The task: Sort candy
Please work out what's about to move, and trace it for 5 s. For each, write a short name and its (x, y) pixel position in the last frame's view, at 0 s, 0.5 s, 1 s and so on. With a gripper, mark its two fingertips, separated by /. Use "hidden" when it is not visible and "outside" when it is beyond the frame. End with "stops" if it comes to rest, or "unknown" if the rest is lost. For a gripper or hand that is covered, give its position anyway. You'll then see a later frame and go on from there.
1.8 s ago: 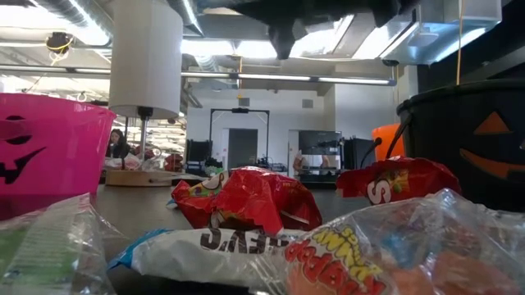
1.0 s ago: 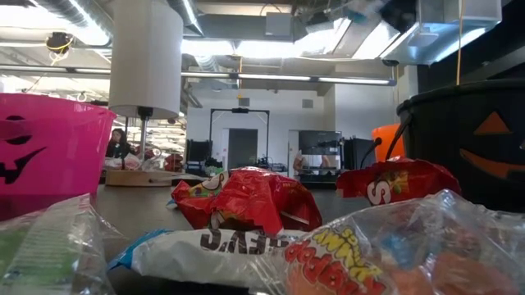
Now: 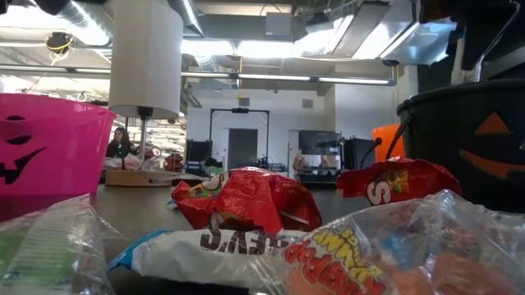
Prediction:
right gripper: (464, 70)/(471, 68) (455, 73)/(456, 70) (445, 76)/(442, 72) (419, 64)/(421, 61) (389, 34)/(394, 32) (373, 12)/(378, 11) (366, 3)/(371, 2) (365, 4)/(370, 3) (364, 9)/(369, 8) (362, 20)/(367, 20) (360, 30)/(364, 32)

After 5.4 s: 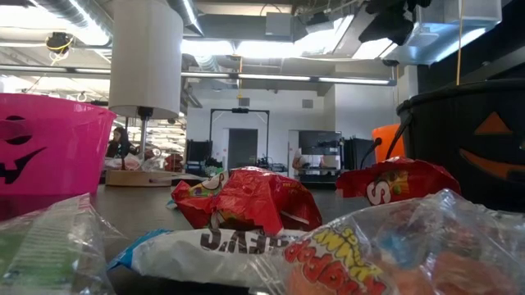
white and blue Hershey's bar: hidden hidden hidden (3, 99) (76, 38) (135, 40) (177, 57) (185, 56) (187, 65) (168, 114) (149, 164)
left gripper: outside outside outside outside outside outside (179, 20)/(185, 17) (185, 19)/(191, 17) (190, 19)/(197, 16) outside outside
right gripper: (358, 39)/(363, 42) (358, 42)/(362, 45) (358, 42)/(362, 45) (352, 37)/(356, 40) (306, 49)/(310, 53) (262, 45)/(263, 60) (216, 41)/(217, 65) (187, 48)/(192, 64) (176, 52)/(183, 61) (202, 50)/(207, 57) (227, 47)/(231, 53)

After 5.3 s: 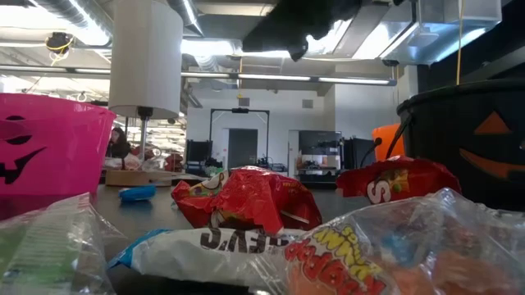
white and blue Hershey's bar: (138, 193) (138, 193) (138, 193) (138, 194) (138, 194) (148, 173) (205, 86) (231, 29) (215, 91) (187, 206) (187, 206)
left gripper: outside (158, 140)/(168, 135) (158, 162)/(166, 156) (148, 190)/(156, 183) (147, 203)/(155, 195) (161, 175)/(169, 169) (205, 46)/(213, 43) outside outside outside (121, 139)/(150, 128)
right gripper: (242, 46)/(245, 51) (255, 64)/(259, 69) (258, 69)/(263, 74) (258, 70)/(263, 75) (258, 70)/(263, 75) (258, 65)/(261, 71) (253, 39)/(251, 54) (234, 7)/(242, 17) (247, 27)/(254, 36) (272, 64)/(276, 70) (294, 44)/(298, 49)

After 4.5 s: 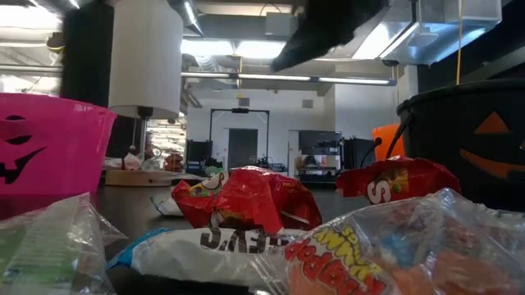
white and blue Hershey's bar: (187, 206) (187, 206) (187, 206) (191, 187) (198, 157) (204, 126) (203, 131) (203, 132) (198, 126) (208, 113) (210, 107)
left gripper: outside (121, 139)/(150, 128) (137, 198)/(175, 182) (161, 187)/(190, 172) (180, 138)/(197, 127) (199, 88)/(205, 82) (203, 91)/(209, 84) (213, 88)/(220, 81) (217, 82)/(224, 74) (223, 68)/(229, 61) (232, 64)/(238, 53)
right gripper: (272, 64)/(276, 70) (294, 44)/(298, 49) (295, 43)/(300, 48) (293, 45)/(293, 53) (288, 46)/(282, 62) (282, 48)/(271, 70) (218, 104)/(219, 140) (204, 120)/(218, 137) (206, 125)/(212, 133) (195, 88)/(216, 117) (195, 96)/(213, 109)

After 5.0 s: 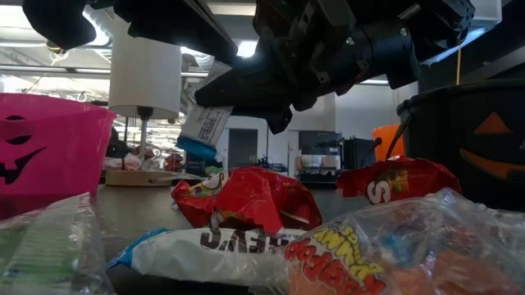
white and blue Hershey's bar: (210, 107) (209, 103) (210, 33) (330, 2) (445, 20) (456, 51) hidden hidden hidden hidden hidden
left gripper: (232, 64)/(238, 53) (224, 8)/(231, 2) outside outside outside outside outside (176, 41)/(182, 35) (192, 84)/(198, 78) (206, 100)/(212, 95) (207, 109)/(212, 103)
right gripper: (195, 96)/(213, 109) (194, 95)/(206, 104) (203, 8)/(209, 14) outside (428, 10)/(435, 11) (442, 57)/(445, 51) (428, 50)/(428, 42) (409, 29)/(412, 26) outside outside outside

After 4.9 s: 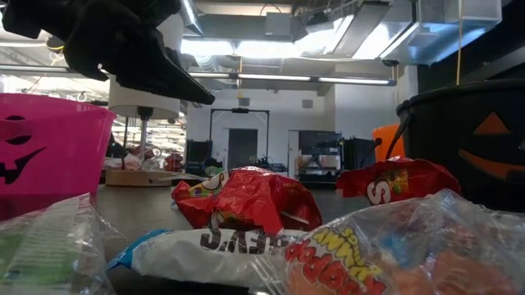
white and blue Hershey's bar: (205, 201) (205, 201) (205, 201) hidden hidden hidden (208, 179) (222, 186) (241, 168) (252, 144) hidden
left gripper: (210, 104)/(215, 98) (197, 128)/(203, 122) (175, 179)/(206, 175) (179, 190)/(207, 182) (183, 201)/(209, 189) (187, 212)/(210, 197) (189, 211)/(205, 197) (204, 186)/(212, 180) (239, 137)/(245, 131) (251, 108)/(259, 100) (217, 146)/(231, 139)

